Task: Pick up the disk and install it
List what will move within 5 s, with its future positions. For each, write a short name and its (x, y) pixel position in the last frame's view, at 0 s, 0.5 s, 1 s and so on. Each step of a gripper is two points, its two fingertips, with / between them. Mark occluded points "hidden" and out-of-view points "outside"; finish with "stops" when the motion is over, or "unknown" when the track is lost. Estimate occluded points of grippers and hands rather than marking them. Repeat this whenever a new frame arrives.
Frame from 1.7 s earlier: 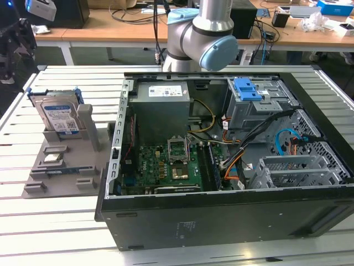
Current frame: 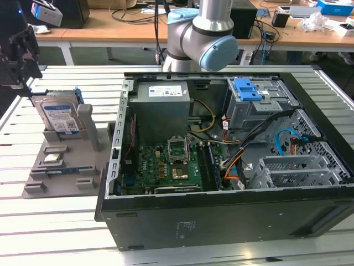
gripper: (38, 79)/(28, 96) (40, 82)/(31, 99) (41, 81)/(32, 98) (43, 80)/(34, 96) (47, 83)/(40, 99) (47, 84)/(40, 100) (48, 87)/(41, 103) (50, 89)/(44, 106) (51, 93)/(46, 109) (53, 95)/(48, 112) (55, 97)/(49, 113)

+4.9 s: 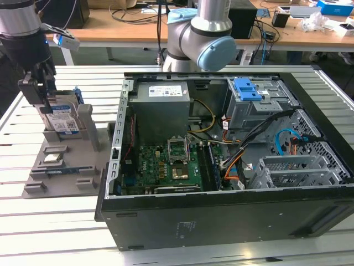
gripper: (54, 97)/(49, 113) (55, 98)/(50, 114) (56, 99)/(51, 115) (56, 99)/(51, 116) (57, 99)/(52, 116) (58, 99)/(53, 116) (57, 99)/(52, 116) (57, 99)/(52, 116) (57, 99)/(52, 116) (57, 102)/(53, 115) (56, 105)/(54, 113)

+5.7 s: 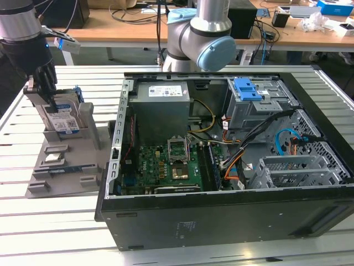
hard disk in blue caddy: (60, 113) (59, 112) (59, 111) (58, 110) (58, 108) (56, 105) (55, 102) (54, 99) (53, 96) (51, 92) (49, 88)
gripper: (56, 105)/(54, 113) (56, 105)/(54, 112) (56, 104)/(53, 111) (55, 103)/(53, 110) (54, 100)/(52, 108) (53, 97)/(50, 104) (52, 95)/(49, 102) (50, 91)/(47, 98) (48, 87)/(46, 94) (46, 82)/(43, 89) (45, 78)/(42, 85)

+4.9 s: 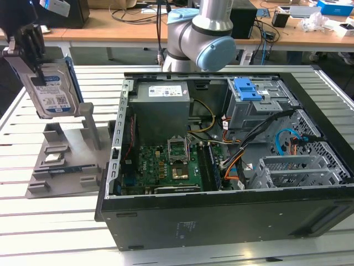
hard disk in blue caddy: (50, 89) (48, 86) (47, 82) (46, 79) (45, 76) (44, 72) (43, 69) (41, 67) (39, 62) (37, 55) (36, 51)
gripper: (45, 79)/(42, 86) (43, 75)/(40, 82) (42, 71)/(38, 78) (40, 68)/(37, 75) (39, 64)/(35, 71) (37, 61)/(34, 68) (36, 58)/(32, 64) (35, 55)/(31, 62) (33, 50)/(29, 56) (30, 43)/(25, 49) (27, 38)/(23, 44)

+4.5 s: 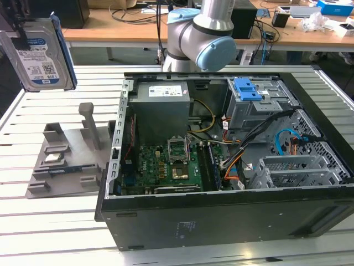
hard disk in blue caddy: (37, 55) (36, 51) (34, 47) (33, 43) (31, 38) (29, 33) (28, 29) (26, 25) (25, 21) (24, 18) (23, 14)
gripper: (30, 43)/(25, 49) (27, 38)/(23, 44) (26, 34)/(21, 40) (24, 30)/(20, 36) (22, 25)/(17, 31) (20, 20)/(15, 26) (18, 16)/(13, 21) (16, 10)/(10, 16) (13, 5)/(8, 10) (12, 1)/(6, 6) outside/(4, 1)

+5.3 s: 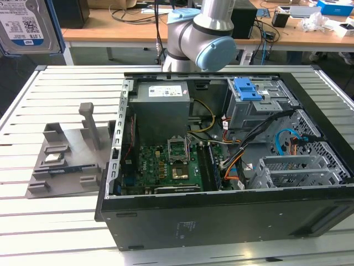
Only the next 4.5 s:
hard disk in blue caddy: (22, 12) (23, 12) (24, 12) (25, 11) (29, 11) (44, 11) (55, 11) (67, 11) (78, 11) (89, 11)

